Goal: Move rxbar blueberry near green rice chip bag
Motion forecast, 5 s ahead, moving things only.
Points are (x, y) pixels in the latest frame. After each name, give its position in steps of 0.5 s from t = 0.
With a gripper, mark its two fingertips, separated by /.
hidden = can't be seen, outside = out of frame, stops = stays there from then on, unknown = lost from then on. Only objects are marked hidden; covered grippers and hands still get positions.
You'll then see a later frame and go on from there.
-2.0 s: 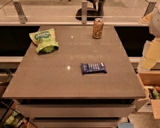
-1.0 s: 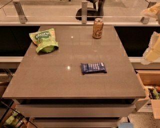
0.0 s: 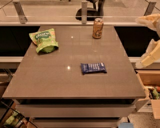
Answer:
white gripper with yellow fingers: (136, 20)/(137, 66) (133, 26)/(132, 68) (130, 29)/(128, 68) (128, 31)/(126, 69) (126, 33)/(124, 69) (122, 35)/(121, 70) (118, 38)/(119, 71) (114, 40)/(116, 72) (110, 43)/(113, 73) (106, 45)/(110, 75) (102, 46)/(107, 77)

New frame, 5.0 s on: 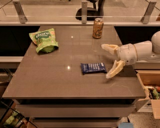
blue rxbar blueberry bar: (94, 68) (94, 68) (94, 68) (94, 68) (94, 68) (93, 68) (92, 67) (93, 66) (94, 64) (95, 60) (96, 57)
white gripper with yellow fingers: (102, 46)/(107, 77) (100, 48)/(104, 79) (99, 50)/(103, 81) (97, 53)/(101, 80) (94, 59)/(95, 74) (93, 61)/(94, 71) (92, 61)/(93, 71) (92, 62)/(93, 69) (92, 62)/(93, 64) (94, 58)/(95, 61) (96, 54)/(96, 56)

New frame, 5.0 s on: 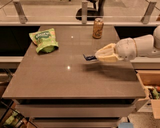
blue rxbar blueberry bar: (96, 57) (95, 52) (94, 47) (90, 43) (87, 40) (82, 39) (79, 39) (74, 40) (68, 43) (63, 47) (62, 49)
white gripper with yellow fingers: (96, 54)/(96, 56) (95, 49)/(96, 52) (94, 44)/(95, 47) (89, 40)/(90, 42) (86, 38)/(86, 40) (81, 36)/(82, 38) (77, 35)/(78, 37) (72, 36)/(73, 38) (66, 40)/(67, 42) (60, 44)/(61, 46) (58, 45)/(59, 47)

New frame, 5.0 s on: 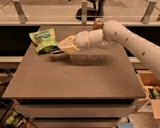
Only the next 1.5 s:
blue rxbar blueberry bar: (62, 49) (64, 59) stops
white gripper with yellow fingers: (58, 45)/(59, 47) (57, 45)/(58, 47) (57, 43)/(57, 50) (56, 41)/(56, 53)

